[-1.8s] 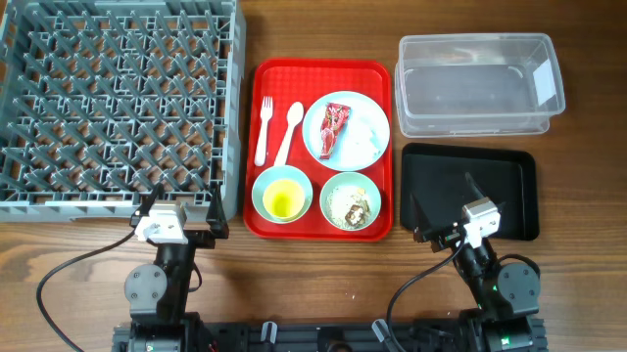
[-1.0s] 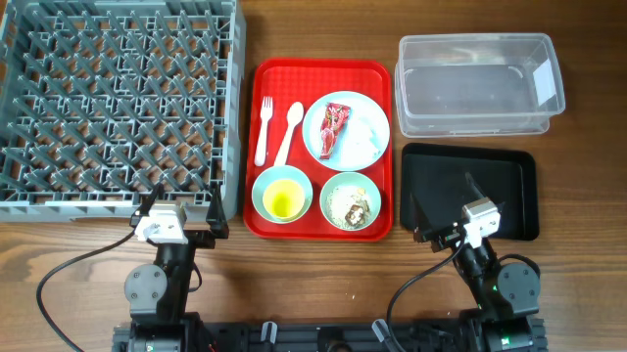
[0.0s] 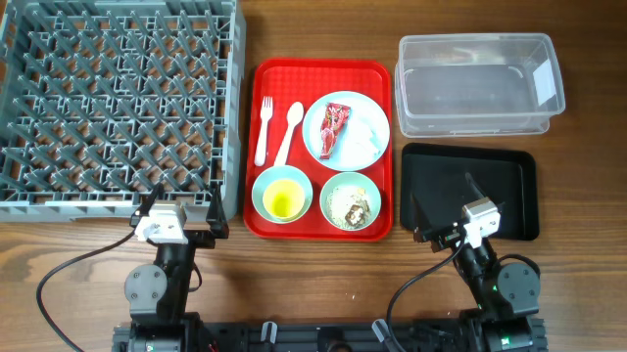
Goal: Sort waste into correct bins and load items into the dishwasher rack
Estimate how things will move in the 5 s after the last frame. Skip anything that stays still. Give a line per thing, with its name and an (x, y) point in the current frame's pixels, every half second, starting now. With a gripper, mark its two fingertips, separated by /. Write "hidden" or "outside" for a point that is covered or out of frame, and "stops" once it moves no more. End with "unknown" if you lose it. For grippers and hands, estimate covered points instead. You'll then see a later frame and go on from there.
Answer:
yellow cup: (283, 199) (283, 199) (283, 199) (283, 199) (283, 199) (283, 199) (285, 194) (310, 151) (334, 137) (315, 157) (295, 172)
robot's left gripper: (162, 185)/(214, 187) (197, 177)/(247, 199) (201, 166)/(247, 188) (199, 132)/(243, 126) (183, 161)/(229, 153) (140, 191)/(198, 185) (139, 193)/(198, 186) (141, 191)/(198, 183) (252, 133)/(270, 136) (276, 151)/(270, 161) (274, 170)/(268, 191)
robot's right gripper: (413, 194)/(464, 174) (413, 192)/(458, 174) (420, 189)/(459, 171) (411, 141)/(458, 137) (326, 179)/(354, 176) (295, 195)/(317, 192) (302, 191)/(307, 191) (320, 161)/(320, 161) (373, 126)/(374, 125) (350, 144)/(350, 144) (303, 152)/(303, 151)

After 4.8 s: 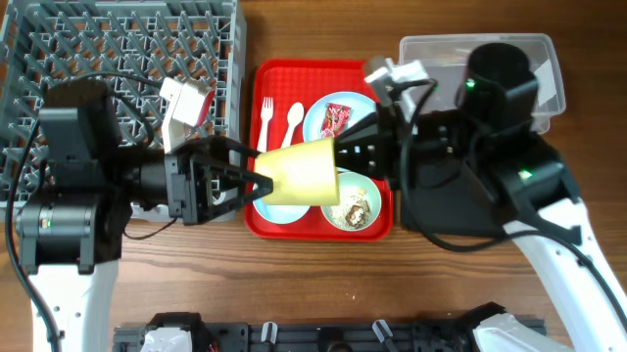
yellow cup: (298, 173) (290, 171) (279, 162) (238, 153) (176, 164) (187, 177) (198, 182) (205, 183) stops
robot's left gripper: (275, 164)/(268, 186) (274, 171)/(269, 188) (273, 168)/(268, 185) (220, 140)/(235, 138) (153, 178)/(180, 162) (169, 181)/(197, 165) (171, 184)/(210, 162) (147, 149)/(191, 125) (122, 170)/(179, 147) stops
robot's right gripper: (317, 154)/(317, 154) (302, 152)/(302, 152) (309, 161)/(304, 133) (369, 133)/(377, 125) (338, 177)/(368, 168) (338, 176)/(369, 168) (338, 175)/(369, 168) (340, 175)/(369, 168) (337, 134)/(363, 132) (368, 138)/(370, 137) (412, 81)/(413, 81)

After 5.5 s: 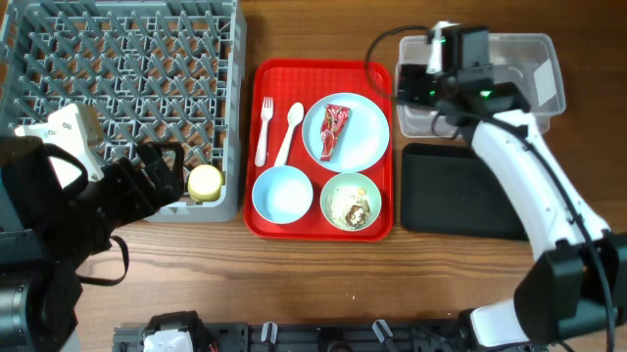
red wrapper: (333, 131) (332, 132) (341, 127) (375, 113) (423, 96) (417, 94) stops
green bowl: (351, 201) (351, 201) (351, 201) (351, 201) (351, 201) (351, 201) (351, 201) (355, 199) (364, 193) (400, 180) (426, 176)
rice and food scraps: (351, 207) (351, 207) (351, 207) (351, 207) (351, 207) (351, 207) (351, 207) (356, 205) (364, 199) (401, 188) (436, 195)
robot's right gripper: (395, 81)/(435, 80) (329, 122)/(359, 121) (339, 130)/(339, 130) (417, 61)/(417, 61) (427, 70)/(465, 73) (364, 167)/(383, 164) (320, 203)/(334, 201) (320, 203)/(327, 202) (333, 201)/(334, 200) (384, 172)/(385, 173) (418, 179)/(418, 179)

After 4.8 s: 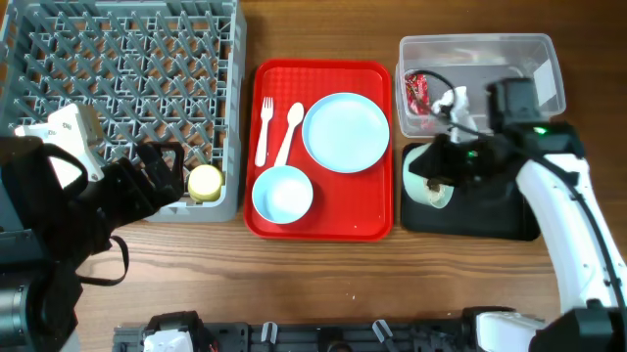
green bowl: (429, 176) (420, 176) (436, 173) (437, 173) (436, 171) (422, 181) (369, 200) (351, 200) stops
rice and food scraps: (434, 187) (438, 208) (441, 207) (449, 208) (449, 208) (448, 203) (447, 197) (447, 197) hidden hidden hidden
robot's right gripper: (412, 170)/(412, 170) (420, 171)/(420, 171) (437, 166)/(437, 166) (440, 165)/(440, 165) (441, 160)/(441, 160) (425, 177)/(425, 178) (344, 212)/(345, 212) (321, 213)/(344, 204) (306, 176)/(338, 161) (320, 182)/(370, 152) (436, 182)/(506, 148)

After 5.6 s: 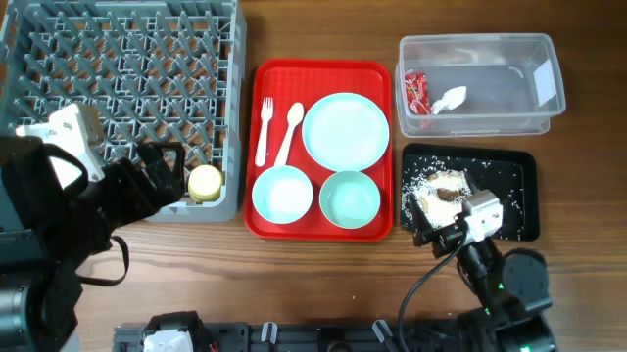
white spoon: (289, 133) (289, 133) (289, 133) (289, 133) (289, 133) (289, 133) (289, 133) (289, 133) (287, 134) (277, 134) (245, 115)
robot's left gripper: (122, 171)/(179, 150) (122, 171)/(179, 150) (122, 171)/(179, 150) (145, 155)/(197, 133) (247, 106)/(293, 101) (266, 129)/(292, 129) (274, 127)/(291, 128) (281, 134)/(296, 136) (288, 137)/(288, 137) (283, 134)/(284, 135) (237, 101)/(238, 102)

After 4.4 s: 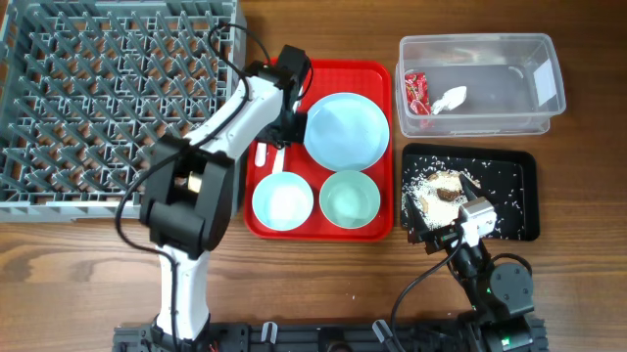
white spoon: (283, 139) (255, 115) (205, 113) hidden hidden hidden hidden (217, 130) stops
white fork: (264, 131) (264, 131) (264, 131) (264, 131) (265, 132) (263, 131) (237, 119) (215, 130) stops
robot's left gripper: (283, 141)/(285, 141) (252, 105)/(253, 105) (197, 101)/(208, 101) (226, 98)/(250, 99) (258, 125)/(278, 126) (274, 136)/(275, 136) (253, 108)/(254, 108) (210, 114)/(221, 114) (241, 110)/(275, 113) (303, 179)/(323, 179) (321, 198)/(335, 200)

